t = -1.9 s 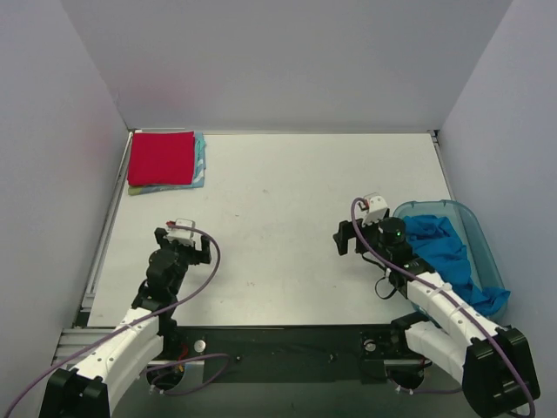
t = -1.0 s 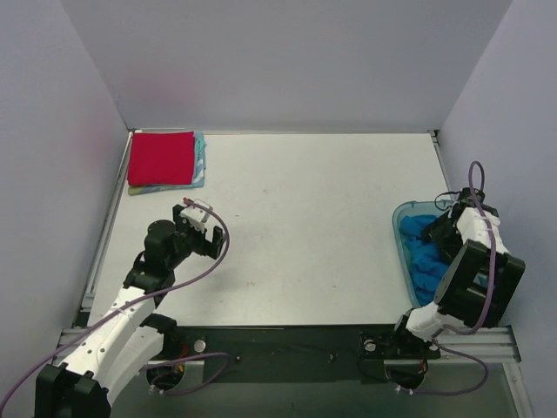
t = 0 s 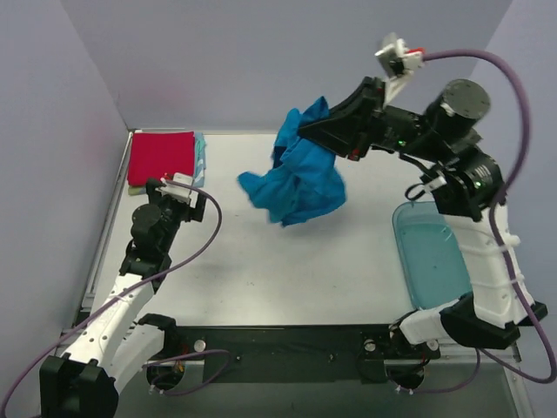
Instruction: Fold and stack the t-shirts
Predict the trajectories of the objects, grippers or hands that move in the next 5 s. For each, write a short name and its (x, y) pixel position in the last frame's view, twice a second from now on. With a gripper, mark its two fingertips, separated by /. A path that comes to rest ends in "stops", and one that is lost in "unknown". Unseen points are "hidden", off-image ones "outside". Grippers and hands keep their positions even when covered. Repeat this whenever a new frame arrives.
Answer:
blue t-shirt: (298, 172) (288, 246) (286, 256) (287, 256) (291, 250) (307, 204) (317, 234) (319, 238) (319, 235) (317, 236) (314, 237)
robot's left gripper: (171, 181)/(202, 191) (170, 180)/(199, 193) (210, 224)/(222, 238) (231, 256)/(234, 281) (239, 254)/(239, 254) (186, 156)/(186, 156) (192, 184)/(192, 184) (199, 208)/(221, 213) (223, 213)/(237, 232) (230, 220)/(240, 240) (235, 223)/(243, 242)
robot's right gripper: (299, 127)/(300, 123) (323, 170)/(342, 171) (310, 237)/(331, 229) (306, 278)/(315, 276) (318, 227)/(321, 227) (420, 157)/(424, 156) (390, 163)/(393, 162) (331, 163)/(355, 164) (358, 235)/(381, 236) (355, 284)/(379, 287) (321, 280)/(324, 279)

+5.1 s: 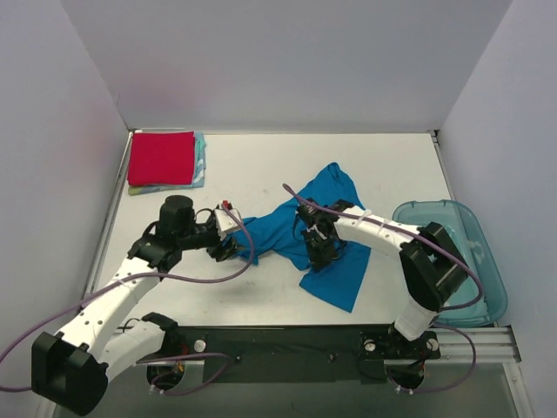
blue t-shirt: (313, 237) (313, 236) (310, 229) (304, 210) (323, 239) (327, 244) (330, 249) (332, 252) (333, 252) (333, 249) (319, 221)
robot's left gripper: (241, 229)/(247, 247) (263, 247)/(264, 266) (264, 248)/(265, 267) (268, 228)/(273, 251) (273, 219)/(279, 240) (278, 262)/(282, 279) (292, 282)/(293, 291) (287, 275)/(290, 282) (290, 286)/(292, 296) (296, 286)/(296, 286) (219, 177)/(219, 177)
robot's right gripper: (314, 270)/(317, 270) (341, 289)/(373, 295) (337, 283)/(339, 284) (334, 156)/(337, 156) (326, 128)/(329, 128) (354, 148)/(357, 148) (368, 161)/(371, 161) (378, 168)/(381, 168) (380, 171)/(383, 171) (383, 172)/(386, 172) (397, 154)/(401, 154)

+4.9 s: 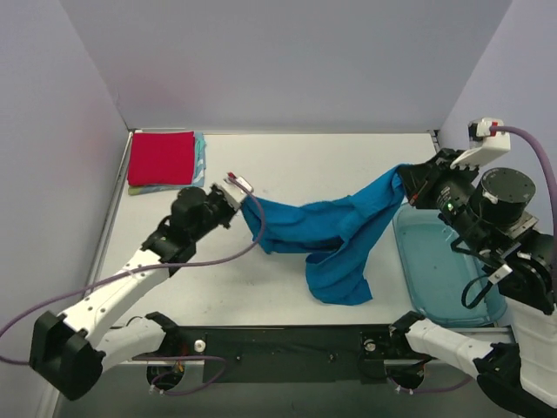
blue t-shirt: (332, 233) (287, 183) (278, 152) (280, 103) (292, 113) (288, 206) (289, 216) (288, 221) (287, 235) (268, 138) (293, 87)
robot's left gripper: (243, 198)/(243, 198) (98, 126)/(98, 126) (127, 119)/(127, 119) (152, 33)/(152, 33) (163, 102)/(163, 102) (190, 245)/(190, 267) (197, 249)/(192, 268) (189, 264)/(189, 264) (172, 266)/(172, 266) (158, 67)/(158, 67) (149, 25)/(149, 25)
robot's right gripper: (396, 165)/(400, 165) (400, 117)/(402, 119) (390, 111)/(392, 112) (409, 45)/(410, 47) (394, 104)/(396, 105) (344, 268)/(346, 269) (350, 272)/(353, 273) (356, 283)/(359, 285) (363, 294)/(366, 295) (370, 88)/(372, 90) (437, 6)/(439, 7)

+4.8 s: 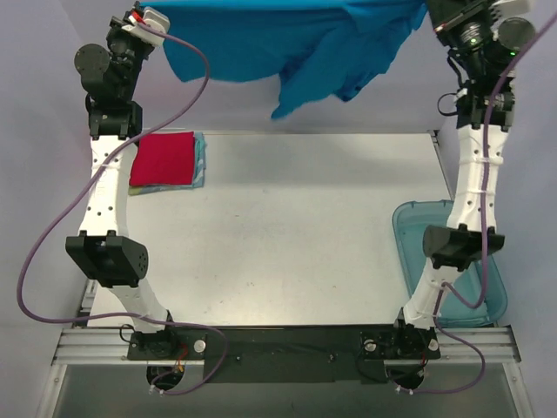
blue t-shirt: (294, 42) (293, 138) (291, 234) (293, 244) (295, 240) (294, 239) (294, 239) (294, 238) (294, 237) (289, 239) (279, 245)
robot's left gripper: (139, 4)/(139, 4) (166, 105)/(166, 105) (175, 258)/(175, 258) (188, 249)/(188, 249) (200, 218)/(200, 218) (201, 216)/(201, 216) (197, 214)/(200, 222) (199, 206)/(200, 218) (204, 245)/(199, 262) (191, 268)/(191, 268) (185, 277)/(181, 291)
robot's right gripper: outside (387, 153)/(389, 154) (354, 309)/(356, 310) (364, 301)/(367, 302) (370, 282)/(373, 283) (371, 271)/(374, 272) (369, 262)/(376, 264) (359, 256)/(382, 262) (362, 300)/(383, 308) (370, 297)/(373, 298) (362, 286)/(379, 291)

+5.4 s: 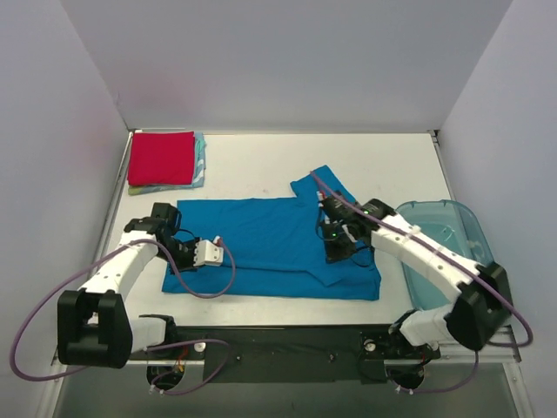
robot's left gripper: (198, 268)/(198, 270) (204, 261)/(204, 261) (202, 243)/(203, 244) (193, 227)/(193, 228) (195, 249)/(195, 251) (226, 220)/(226, 228) (233, 257)/(233, 265) (224, 278)/(223, 287) (223, 227)/(227, 238) (175, 204)/(185, 210) (169, 205)/(176, 212)
robot's right gripper: (326, 262)/(329, 261) (297, 275)/(300, 274) (300, 253)/(303, 252) (304, 238)/(307, 237) (327, 269)/(329, 269) (330, 257)/(334, 257) (365, 299)/(368, 300) (372, 287)/(375, 287) (335, 226)/(355, 225) (316, 174)/(338, 172) (318, 184)/(334, 182)

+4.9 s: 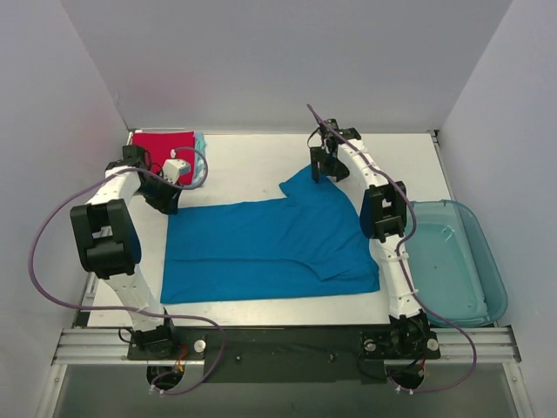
blue t-shirt: (277, 245) (277, 245) (277, 246) (274, 247) (271, 250) (270, 251) (270, 251) (269, 259) (270, 265) stops
robot's left gripper: (169, 206)/(178, 213) (168, 201)/(174, 209) (173, 213)/(175, 221) (175, 216)/(175, 216) (171, 209)/(172, 212) (173, 199)/(176, 213) (174, 214)/(174, 215) (172, 221)/(172, 221) (164, 247)/(164, 247) (166, 204)/(166, 204) (171, 235)/(171, 235)
robot's right gripper: (317, 182)/(336, 181) (323, 187)/(325, 187) (324, 191)/(327, 191) (328, 188)/(331, 188) (327, 200)/(330, 200) (322, 203)/(324, 202) (322, 205)/(325, 205) (338, 224)/(340, 223) (343, 255)/(346, 255) (341, 199)/(344, 199) (348, 241)/(351, 241)

